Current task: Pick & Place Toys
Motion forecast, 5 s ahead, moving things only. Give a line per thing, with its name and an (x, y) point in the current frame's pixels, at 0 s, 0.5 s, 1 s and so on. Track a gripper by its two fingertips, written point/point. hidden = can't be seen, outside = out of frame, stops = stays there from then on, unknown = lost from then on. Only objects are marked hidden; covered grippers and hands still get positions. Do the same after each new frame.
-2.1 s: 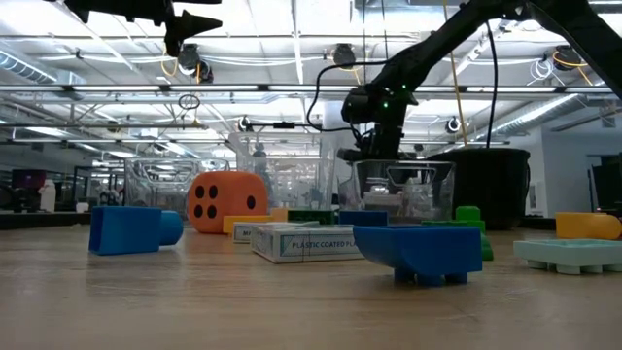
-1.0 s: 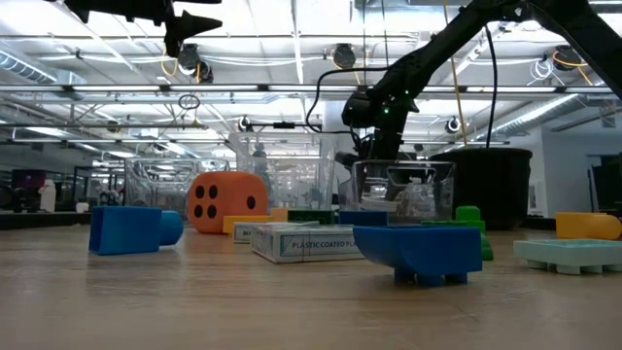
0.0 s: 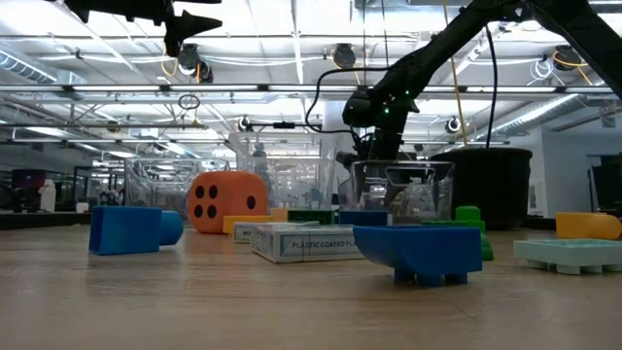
robot's left gripper: (224, 25)/(223, 2) (224, 24)/(223, 2) (224, 22)/outside (220, 34)/(218, 10) (220, 34)/(218, 10) (220, 34)/(218, 10) (220, 34)/(218, 10) (220, 34)/(218, 10) (220, 34)/(218, 10) (214, 51)/(213, 26) (215, 43)/(216, 13)
robot's right gripper: (359, 198)/(387, 202) (353, 157)/(379, 165) (324, 120)/(348, 136) (355, 125)/(384, 135) (383, 131)/(414, 137) (400, 135)/(421, 138) (426, 161)/(444, 161) (439, 169)/(456, 166) (419, 142)/(437, 143) (375, 68)/(386, 82) (407, 33)/(407, 56)

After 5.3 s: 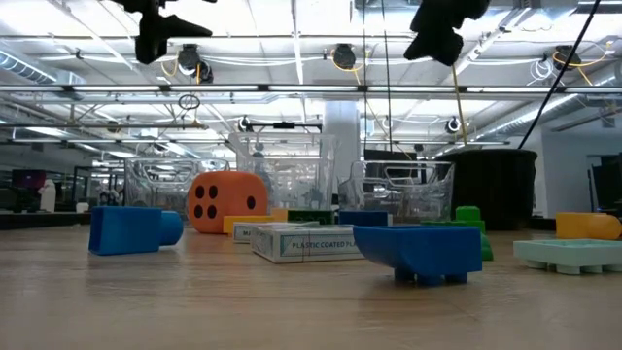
robot's left gripper: (214, 36)/(219, 4) (211, 74)/(222, 40) (214, 102)/(225, 71) (200, 114)/(210, 83) (140, 187)/(160, 161) (97, 202)/(116, 181) (125, 204)/(141, 188) (189, 105)/(196, 51) outside outside (181, 76)/(200, 63)
robot's right gripper: (410, 35)/(406, 61) (376, 28)/(373, 62) (359, 15)/(357, 47) (354, 3)/(352, 36) (364, 37)/(362, 66) (367, 56)/(367, 83) (367, 56)/(368, 83) (367, 57)/(368, 84) (372, 67)/(373, 93) (378, 78)/(379, 104) (378, 78)/(380, 105)

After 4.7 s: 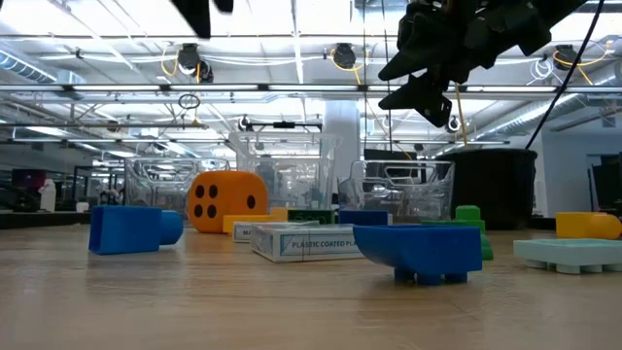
blue block with round stud: (134, 230) (134, 230) (134, 230) (134, 230) (134, 230) (156, 171) (193, 71) hidden hidden hidden hidden
robot's left gripper: (193, 43)/(212, 21) (152, 96)/(173, 91) (118, 137)/(142, 134) (100, 173)/(129, 173) (83, 210)/(107, 216) (83, 231)/(100, 235) (176, 104)/(187, 92) outside outside outside outside
robot's right gripper: (378, 78)/(379, 104) (378, 78)/(380, 105) (378, 78)/(380, 105) (378, 78)/(380, 105) (378, 78)/(380, 105) (378, 79)/(380, 105) (365, 29)/(363, 61) outside outside outside outside

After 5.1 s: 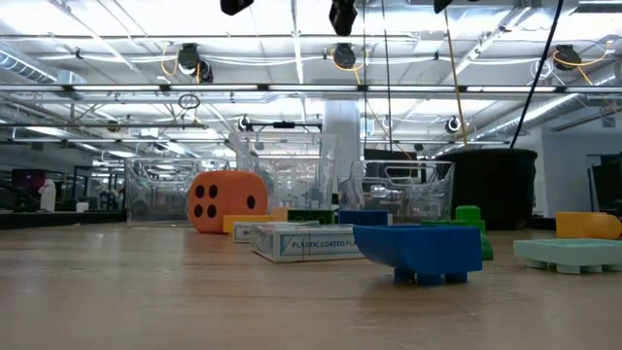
blue block with round stud: hidden hidden hidden (282, 10) (272, 109) (275, 169) (276, 196) (275, 214) stops
robot's right gripper: outside outside outside outside (269, 110)/(274, 118) (271, 165)/(277, 170) (274, 167)/(282, 171) (276, 127)/(285, 133) (301, 55)/(307, 66) (314, 48)/(319, 64) (429, 90)/(433, 106)

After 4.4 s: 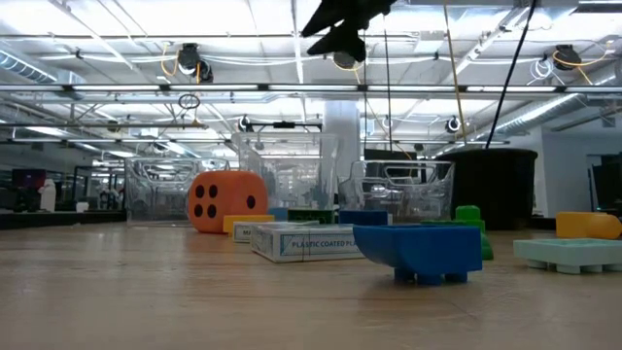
yellow block with round stud: (588, 227) (588, 227) (588, 227) (588, 227) (588, 227) (588, 227) (588, 227) (556, 208) (475, 162) (405, 104) (383, 17)
robot's left gripper: outside outside outside outside outside outside outside outside (286, 0)/outside outside outside
robot's right gripper: (306, 38)/(312, 54) (408, 85)/(409, 101) (525, 134)/(540, 142) (561, 151)/(580, 152) (565, 167)/(581, 166) (558, 172)/(574, 170) (581, 199)/(607, 194) (575, 228)/(611, 228) (565, 228)/(585, 230) (378, 61)/(381, 80) outside/(371, 16)

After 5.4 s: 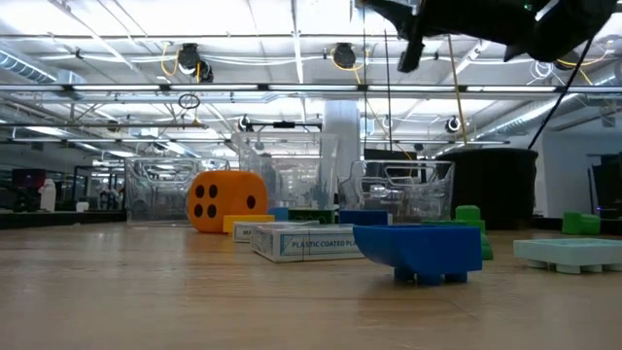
yellow block with round stud: hidden hidden hidden hidden hidden hidden hidden (328, 163) (400, 193) (528, 234) (532, 241)
large curved blue block: (420, 253) (420, 253) (420, 253) (420, 253) (420, 253) (420, 253) (420, 253) (420, 253) (431, 245) (520, 299) (521, 299)
robot's left gripper: outside outside outside outside outside outside outside outside outside (313, 4)/outside (300, 25)/(308, 5)
robot's right gripper: outside outside outside outside outside outside outside outside outside/(337, 11) outside/(337, 10) outside

